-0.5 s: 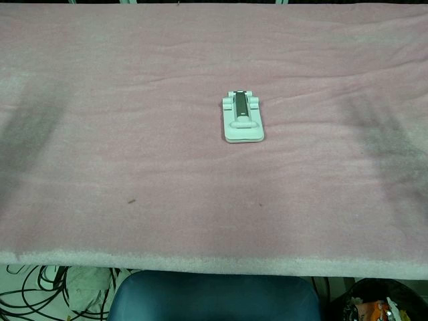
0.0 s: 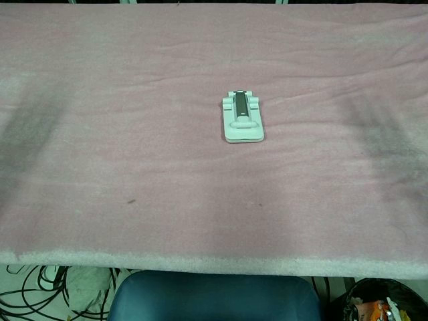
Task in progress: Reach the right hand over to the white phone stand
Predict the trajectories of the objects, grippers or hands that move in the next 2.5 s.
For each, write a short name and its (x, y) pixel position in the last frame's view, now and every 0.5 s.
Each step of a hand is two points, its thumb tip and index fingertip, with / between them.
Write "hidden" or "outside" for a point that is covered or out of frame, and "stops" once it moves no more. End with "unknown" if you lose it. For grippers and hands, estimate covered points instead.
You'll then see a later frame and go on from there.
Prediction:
white phone stand: (243, 117) (243, 117) (243, 117) (243, 117) (241, 116) (233, 114)
right robot hand: outside (352, 116)/(324, 17) (303, 130)/(273, 47) (262, 140)/(231, 70) (249, 142)/(218, 81) (236, 141)/(220, 103)

